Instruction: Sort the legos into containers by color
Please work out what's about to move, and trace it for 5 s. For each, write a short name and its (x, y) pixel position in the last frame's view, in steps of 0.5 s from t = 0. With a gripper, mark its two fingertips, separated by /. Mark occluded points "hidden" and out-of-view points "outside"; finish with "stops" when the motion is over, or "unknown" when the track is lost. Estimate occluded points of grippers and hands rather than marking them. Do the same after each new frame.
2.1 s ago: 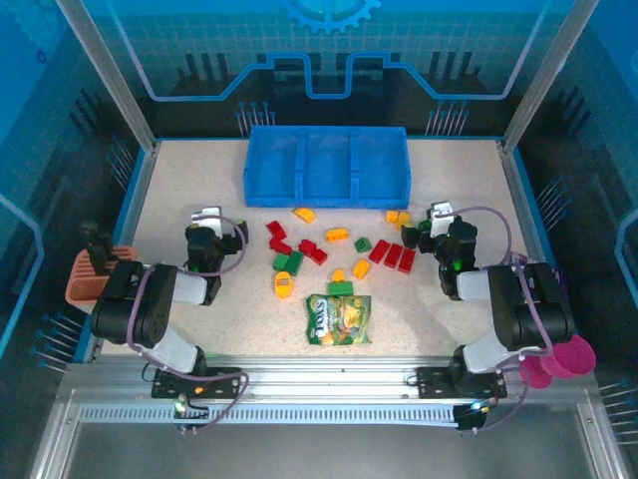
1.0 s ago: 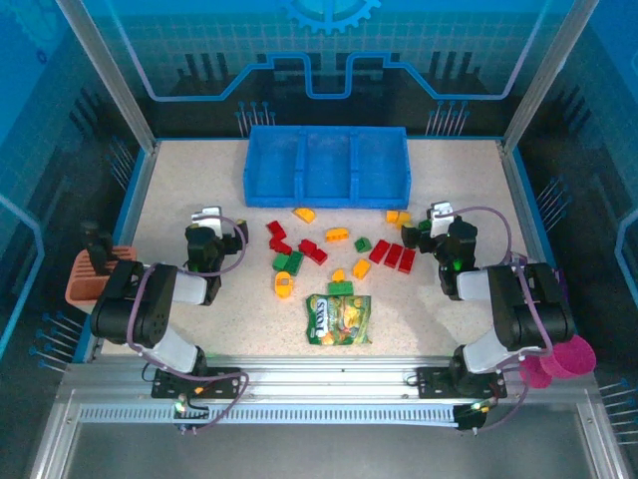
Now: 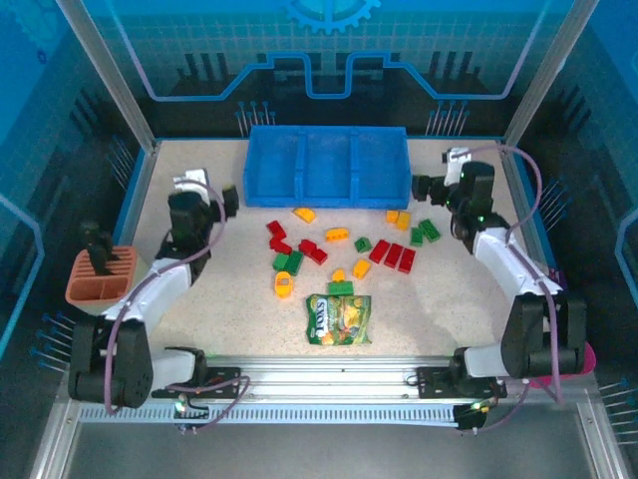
long green lego brick: (430, 231) (430, 231) (430, 231) (432, 232) (437, 226) (437, 199) hidden (381, 167) (376, 176) stops
robot's left gripper: (189, 193)/(226, 188) (202, 186)/(239, 185) (209, 197)/(245, 197) (210, 194)/(246, 195) (210, 192)/(247, 194) (210, 188)/(247, 191) (207, 189)/(245, 193) (207, 188)/(244, 192) (208, 189)/(246, 192) (211, 190)/(248, 194) (214, 193)/(250, 197)
robot's right gripper: (419, 178)/(455, 176) (413, 215)/(445, 218) (417, 223)/(444, 227) (422, 230)/(443, 232) (429, 233)/(439, 233) (421, 174)/(431, 173) (380, 152)/(391, 150) (374, 166)/(385, 164) (368, 163)/(384, 160) (395, 221)/(413, 220) (397, 264)/(417, 266)

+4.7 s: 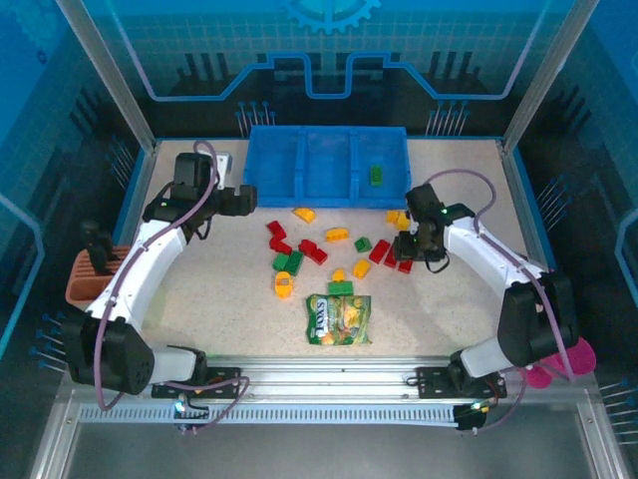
red lego brick: (407, 260) (407, 260) (407, 260) (409, 259) (375, 215) (342, 170) (324, 163) (320, 180) (319, 187) stops
robot's right gripper: (400, 255)/(420, 255) (395, 266)/(415, 268) (398, 271)/(417, 272) (405, 270)/(415, 270) (403, 252)/(413, 251) (350, 183)/(359, 179) (321, 179)/(330, 175) (317, 186)/(331, 179) (338, 203)/(355, 195) (351, 240)/(372, 232) (354, 250)/(370, 243)

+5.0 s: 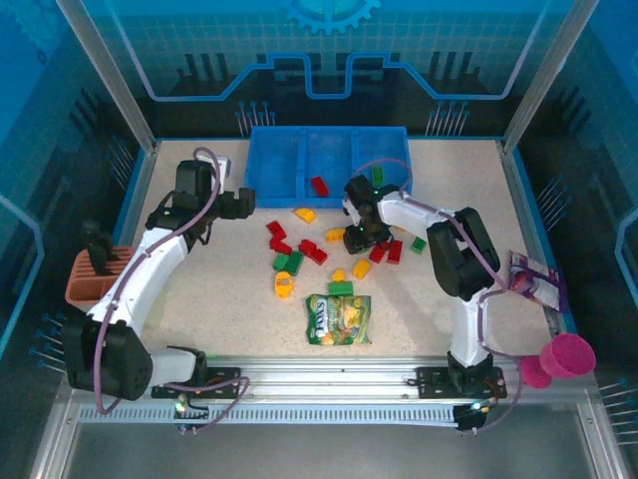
small square green lego brick: (363, 244) hidden hidden hidden hidden (376, 186) stops
robot's right gripper: (354, 249)/(370, 243) (359, 245)/(368, 242) (364, 211)/(373, 207) (373, 176)/(383, 172) (368, 169)/(382, 163) (386, 201)/(403, 198) (392, 255)/(410, 254) (387, 261)/(406, 259) (385, 260)/(403, 259) (391, 254)/(400, 253) (371, 203)/(381, 199)

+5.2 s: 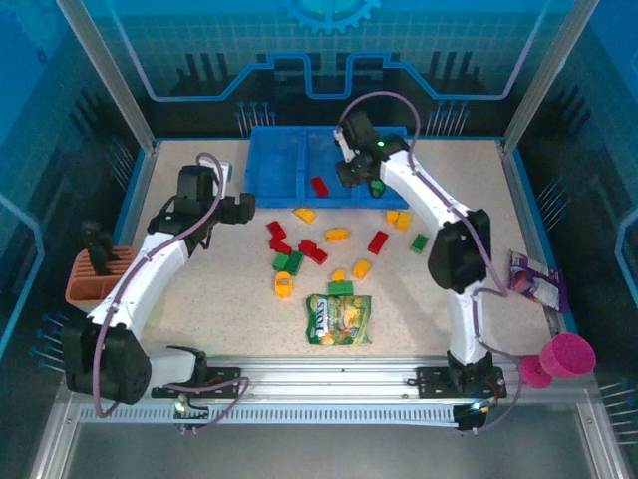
red lego brick: (378, 242) (378, 242) (378, 242) (378, 242) (378, 242) (379, 243) (381, 243) (380, 230) hidden hidden (320, 167)
robot's left gripper: (210, 195)/(247, 200) (212, 196)/(249, 200) (212, 196)/(249, 200) (212, 196)/(249, 200) (212, 196)/(249, 200) (213, 197)/(249, 202) (213, 197)/(249, 202) (215, 197)/(251, 203) (208, 188)/(245, 192) (225, 186)/(258, 188) (236, 188)/(269, 193)
robot's right gripper: (346, 178)/(355, 174) (325, 177)/(336, 172) (320, 176)/(333, 170) (353, 191)/(380, 187) (362, 219)/(391, 222) (366, 236)/(393, 241) (375, 242)/(389, 244) (374, 230)/(384, 229) (331, 172)/(340, 168) (315, 167)/(324, 163) (312, 167)/(328, 159)

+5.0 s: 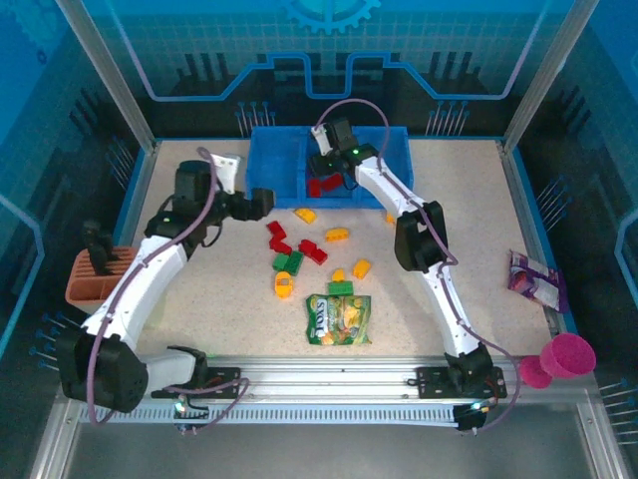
yellow lego brick: (337, 235) (337, 235) (337, 235) (337, 235) (339, 236) (334, 228) (288, 132) (284, 147) (279, 162) (275, 170) (273, 168)
robot's left gripper: (237, 188)/(270, 194) (302, 201)/(321, 228) (326, 218)/(339, 243) (333, 228)/(344, 248) (335, 237)/(339, 243) (330, 227)/(334, 232) (283, 134)/(289, 137) (273, 157)/(279, 159) (270, 160)/(280, 162) (268, 158)/(283, 163) (332, 235)/(346, 244)
robot's right gripper: (312, 167)/(328, 159) (323, 160)/(347, 149) (377, 196)/(406, 189) (387, 190)/(417, 183) (388, 187)/(417, 181) (388, 186)/(417, 180) (387, 192)/(416, 186) (390, 189)/(420, 185) (391, 191)/(420, 188) (391, 191)/(421, 188) (398, 184)/(430, 182)

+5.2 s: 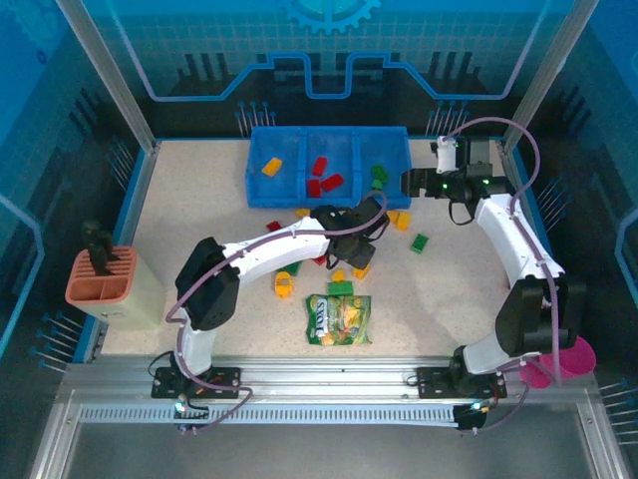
yellow lego brick: (361, 268) (361, 268) hidden hidden hidden hidden hidden (290, 176) stops
robot's left gripper: (345, 247)/(360, 256) (351, 258)/(367, 267) (351, 269)/(364, 277) (350, 262)/(359, 267) (299, 180)/(309, 182) (278, 153)/(288, 154) (271, 158)/(281, 157) (266, 158)/(282, 158) (271, 190)/(295, 192) (269, 266)/(294, 268) (272, 281)/(297, 282)
robot's right gripper: (406, 181)/(438, 180) (403, 182)/(436, 181) (402, 183)/(434, 181) (402, 183)/(434, 181) (401, 186)/(432, 184) (395, 189)/(427, 185) (386, 198)/(417, 193) (383, 202)/(414, 197) (382, 200)/(413, 195) (381, 204)/(411, 199) (376, 206)/(406, 201)

